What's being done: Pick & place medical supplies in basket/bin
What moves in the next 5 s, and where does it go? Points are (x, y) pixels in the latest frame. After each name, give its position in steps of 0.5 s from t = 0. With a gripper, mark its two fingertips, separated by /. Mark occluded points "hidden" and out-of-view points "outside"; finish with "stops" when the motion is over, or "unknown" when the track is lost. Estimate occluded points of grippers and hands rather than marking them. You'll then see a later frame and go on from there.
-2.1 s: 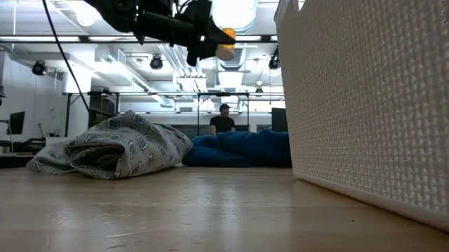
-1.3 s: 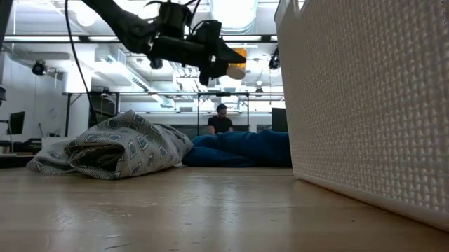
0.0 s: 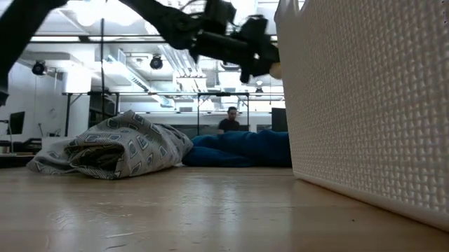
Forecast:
robot's left gripper: (286, 69)/(291, 61) (324, 85)/(330, 76) (347, 97)/(356, 87) (349, 118)/(358, 108) (353, 124)/(362, 116) (352, 125)/(362, 117) (350, 126)/(362, 116) (347, 128)/(363, 115) (342, 125)/(357, 111) (339, 113)/(353, 98) (320, 82)/(332, 65)

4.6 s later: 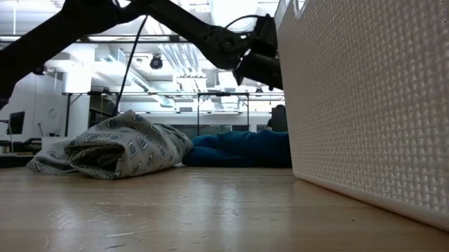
robot's left gripper: (338, 107)/(352, 91) (311, 82)/(324, 64) (250, 75)/(265, 62) (172, 48)/(178, 33) (59, 42)/(50, 14) outside outside outside outside outside outside

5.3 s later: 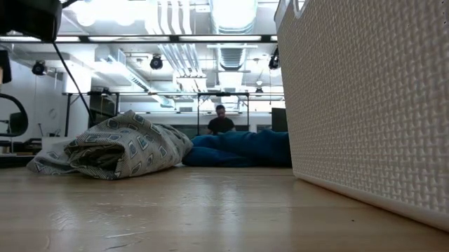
orange pill bottle with white cap: hidden hidden (96, 31) (125, 16) (151, 7) (164, 18) (171, 26) (173, 29) (175, 28) (179, 33) (185, 39)
robot's left gripper: outside (41, 67)/(41, 38) (104, 30)/(105, 3) (130, 7)/outside (144, 8)/outside (158, 17)/(166, 2) (165, 27)/(173, 14) (166, 28)/(174, 16) (168, 26)/(176, 14) (170, 31)/(179, 19) (175, 41)/(183, 30)

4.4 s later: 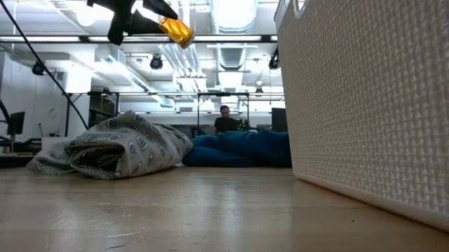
orange pill bottle with white cap: (177, 31) (184, 38) (191, 44) (200, 51) (223, 55) (241, 56) (255, 60) (264, 57) (273, 54) (279, 52) hidden
robot's left gripper: (170, 30)/(178, 18) (175, 39)/(183, 28) (179, 40)/(186, 31) (195, 49)/(202, 41) (218, 55)/(224, 47) (234, 54)/(239, 45) (250, 58)/(255, 50) (262, 60)/(266, 51) (269, 55)/(272, 45) (279, 51)/(283, 41) (305, 65)/(311, 54)

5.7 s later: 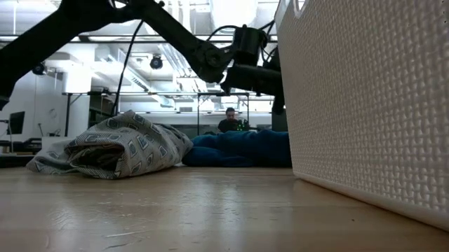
robot's left gripper: (324, 97)/(330, 89) (326, 119)/(334, 111) (329, 130)/(338, 122) (332, 128)/(342, 116) (332, 127)/(342, 114) (328, 111)/(338, 98) (306, 91)/(315, 77) (273, 73)/(282, 57) (222, 86)/(239, 71) (160, 86)/(179, 76) (127, 74)/(146, 65)

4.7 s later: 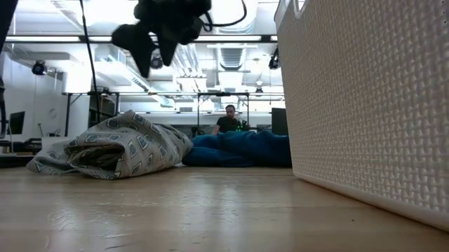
robot's left gripper: (147, 81)/(166, 72) (103, 66)/(124, 58) (44, 43)/(83, 38) outside outside outside outside outside outside outside outside

